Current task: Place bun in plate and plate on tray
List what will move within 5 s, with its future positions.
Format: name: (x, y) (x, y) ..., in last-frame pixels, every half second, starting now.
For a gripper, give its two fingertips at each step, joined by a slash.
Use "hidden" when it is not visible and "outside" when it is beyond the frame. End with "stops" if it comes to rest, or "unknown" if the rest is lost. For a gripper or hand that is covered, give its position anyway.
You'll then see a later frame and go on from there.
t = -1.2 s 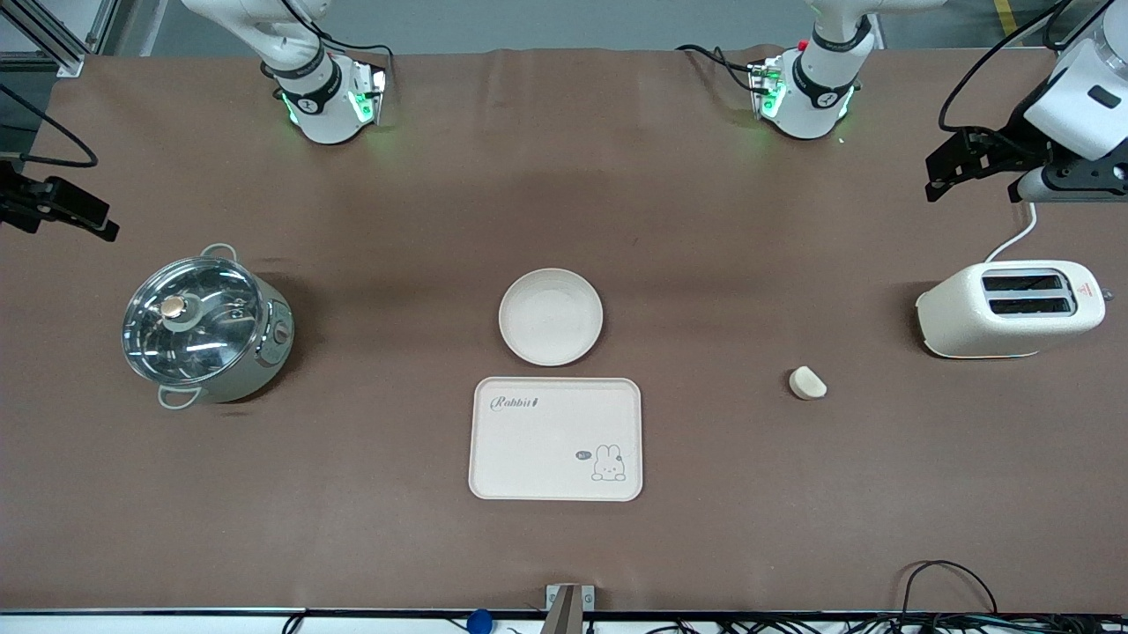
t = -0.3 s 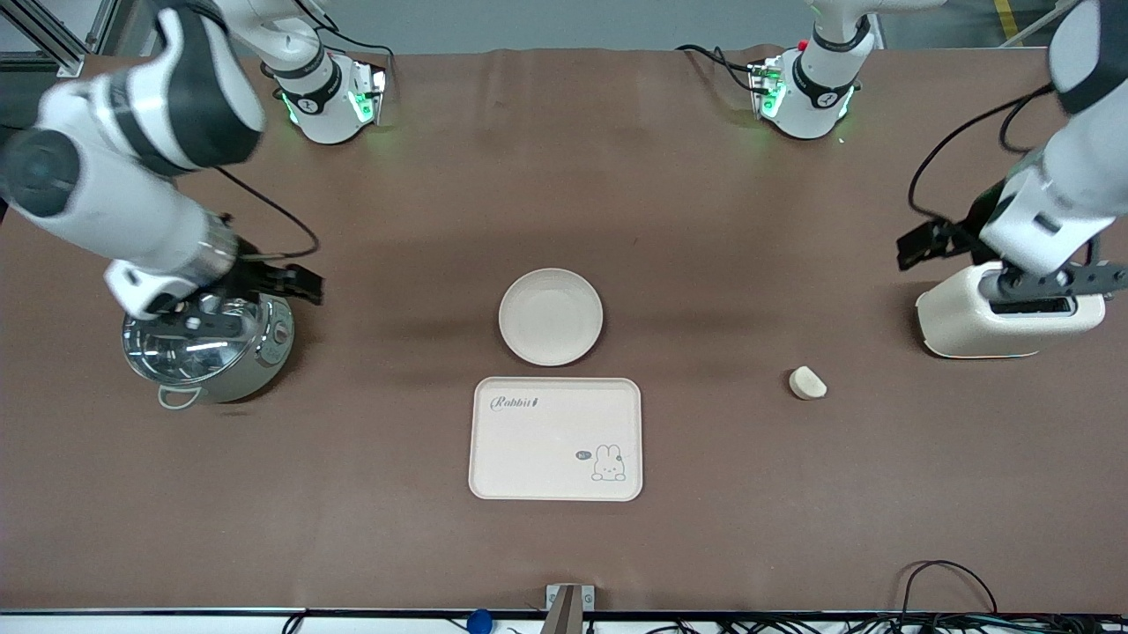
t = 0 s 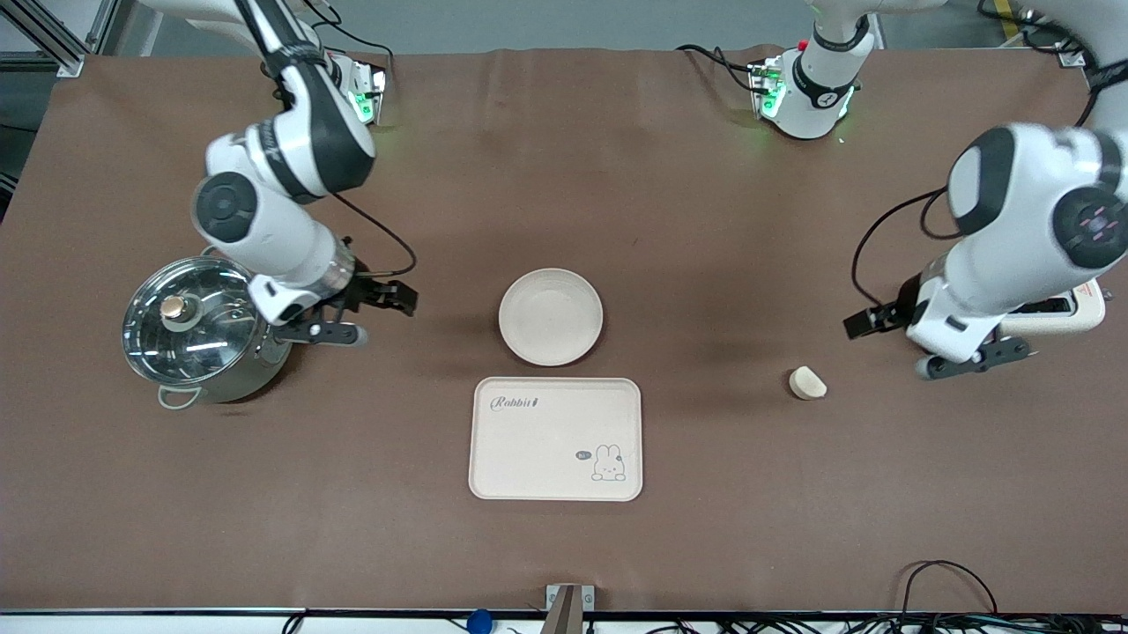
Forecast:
round cream plate: (550, 317) (550, 317) (550, 317) (550, 317) (550, 317) (549, 320) (547, 327) (546, 328) (547, 366) (548, 404) (540, 438)
small white bun: (807, 382) (807, 382) (807, 382) (773, 375) (710, 363) hidden hidden (564, 315) (566, 354) (567, 393) (559, 427)
robot's left gripper: (853, 332)/(908, 318) (809, 376)/(852, 357) (792, 388)/(821, 374) (781, 389)/(796, 381) (656, 352)/(669, 342) (559, 314)/(571, 302) (547, 322)/(564, 306) (579, 365)/(612, 331) (709, 367)/(757, 336) (850, 333)/(915, 313) (943, 259)/(1021, 254)
robot's right gripper: (354, 310)/(405, 313) (440, 291)/(485, 295) (468, 302)/(510, 307) (477, 314)/(513, 320) (485, 316)/(509, 320) (491, 317)/(504, 320) (497, 318)/(499, 319) (498, 319)/(500, 320) (507, 321)/(509, 321) (495, 384)/(497, 385) (492, 411)/(493, 412)

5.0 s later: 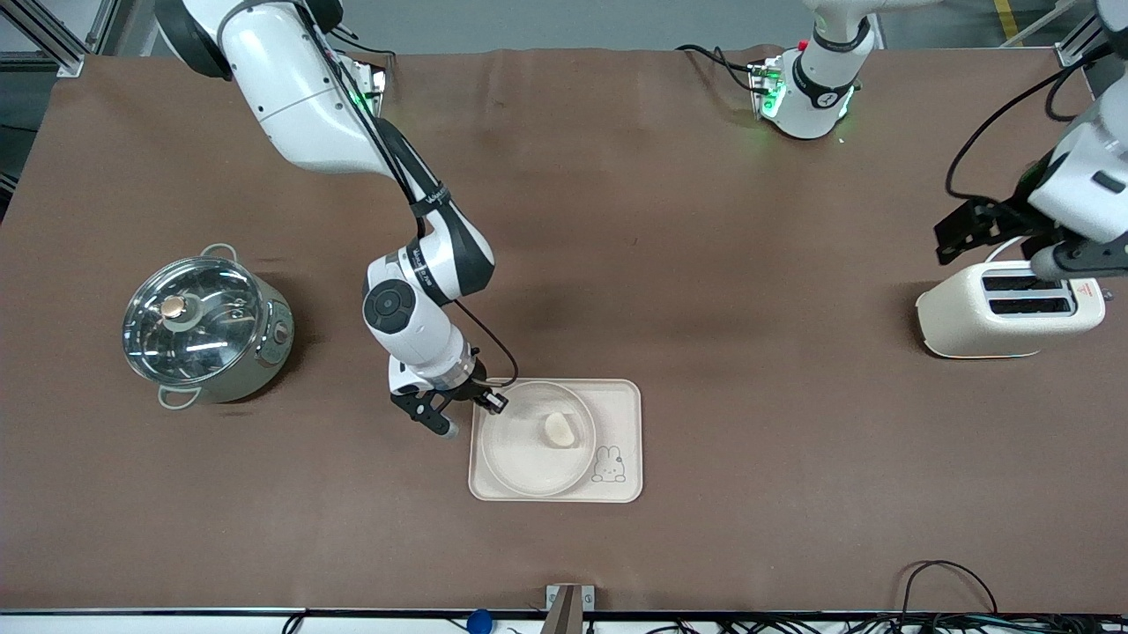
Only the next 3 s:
robot's left gripper: (945, 257)/(1022, 253) (945, 229)/(1022, 227) stops
robot's right gripper: (492, 412)/(493, 412) (502, 409)/(504, 410) (498, 405)/(514, 414) (479, 401)/(500, 415) (417, 383)/(457, 412) (288, 349)/(339, 374) (119, 283)/(180, 298)

